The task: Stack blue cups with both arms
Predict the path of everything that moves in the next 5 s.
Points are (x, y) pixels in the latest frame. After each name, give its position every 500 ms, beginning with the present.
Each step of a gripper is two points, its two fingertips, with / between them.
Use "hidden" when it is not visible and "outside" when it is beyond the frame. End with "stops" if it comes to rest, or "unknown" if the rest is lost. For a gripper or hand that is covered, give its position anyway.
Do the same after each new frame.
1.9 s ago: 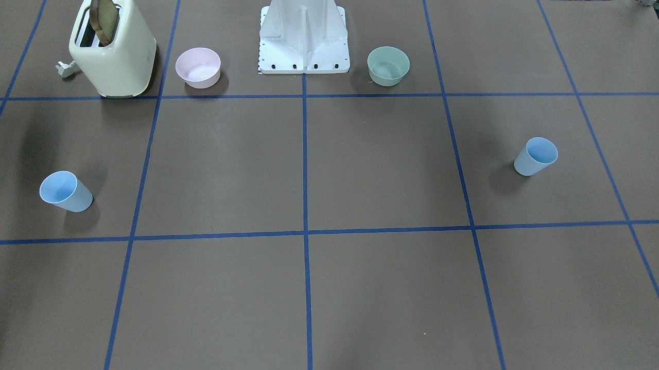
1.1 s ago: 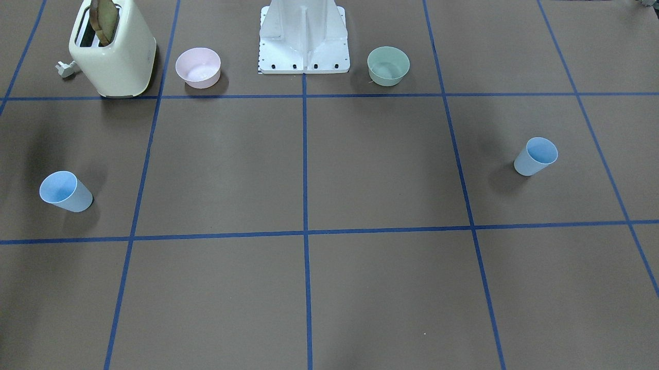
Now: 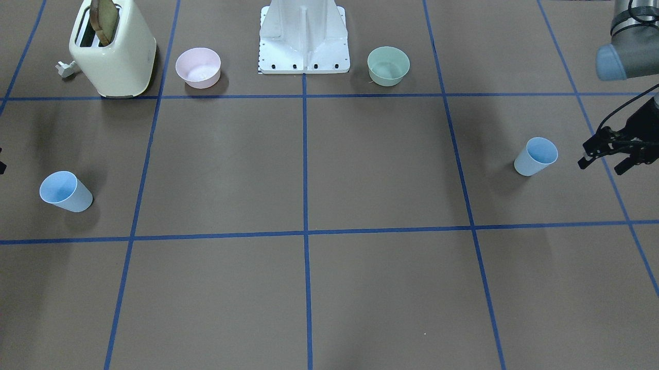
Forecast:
light blue cup: (535, 156) (535, 156) (535, 156) (535, 156) (532, 155) (503, 147) (474, 139) (446, 132) (424, 132) (402, 132) (392, 133)
robot's left gripper: (607, 171)/(573, 165) (579, 164)/(546, 160) (576, 155)/(543, 151) (569, 157)/(540, 153) (555, 158)/(545, 157) (539, 153)/(538, 153) (507, 138)/(505, 138) (442, 134)/(441, 134) (413, 135)/(412, 135) stops
robot's right gripper: (8, 167)/outside (12, 166)/outside (13, 166)/outside (13, 166)/outside (13, 167)/outside (14, 170)/outside (25, 191)/outside (44, 197)/(2, 199) (44, 191)/(3, 193) (53, 188)/(13, 191) (58, 187)/(17, 190)

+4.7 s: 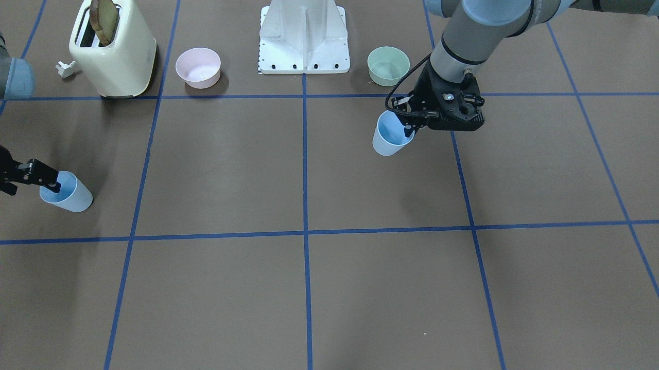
light blue cup: (392, 133) (392, 133) (392, 133) (391, 133) (375, 140) (350, 150) (308, 165) stops
light blue cup: (66, 191) (66, 191) (66, 191) (66, 191) (68, 195) (74, 201) (89, 210) (92, 212) (93, 212) (94, 212) (164, 187)
robot's left gripper: (410, 135)/(409, 135) (409, 135)/(408, 135) (409, 135)/(408, 135) (409, 135)/(408, 135) (399, 140)/(397, 140) (357, 153)/(356, 153) (324, 168)/(323, 168) (322, 168)/(321, 168) (322, 167)/(321, 167) (326, 167)/(313, 168) (367, 159)/(330, 158)
robot's right gripper: (56, 188)/(16, 190) (58, 187)/(18, 189) (58, 187)/(20, 189) (48, 190)/(40, 191) (49, 192)/(48, 192) (57, 206)/(55, 206) (69, 209)/(68, 210) (71, 210)/(70, 210) (71, 210)/(70, 210) (73, 210)/(72, 210) (131, 188)/(130, 188)

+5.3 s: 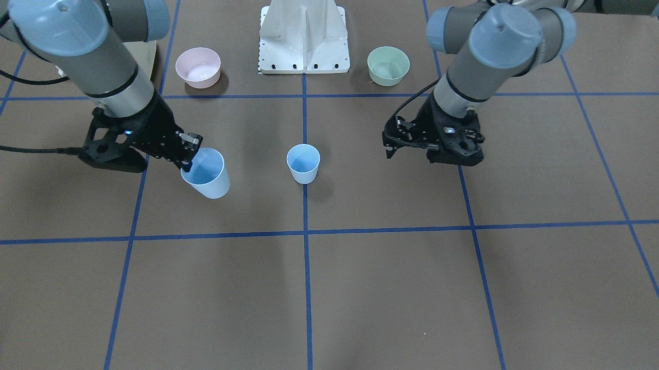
light blue cup: (206, 173) (252, 151) (282, 151) (309, 153) (307, 154) (305, 153) (305, 149) (303, 149) (302, 152) (302, 156) (302, 160)
robot's left gripper: (417, 160)/(378, 157) (525, 166)/(482, 158) (585, 165)/(541, 155) (595, 164)/(550, 153) (595, 164)/(551, 154) (594, 164)/(550, 154) (593, 164)/(549, 154) (593, 164)/(549, 154) (592, 164)/(548, 154) (592, 164)/(549, 155) (598, 163)/(554, 153)
robot's right gripper: (185, 170)/(183, 170) (240, 146)/(239, 145) (271, 147)/(270, 147) (292, 149)/(290, 149) (290, 148)/(289, 148) (287, 147)/(286, 147) (289, 143)/(288, 143) (286, 145)/(285, 144) (290, 145)/(278, 143) (298, 142)/(260, 137) (171, 187)/(122, 187)

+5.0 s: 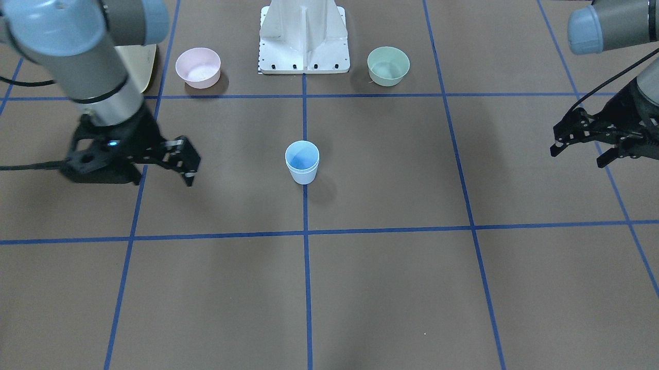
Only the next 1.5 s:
robot's left gripper: (597, 163)/(554, 153) (649, 164)/(604, 152) outside/(655, 150) outside
robot's right gripper: (177, 186)/(128, 186) (20, 205)/outside outside outside

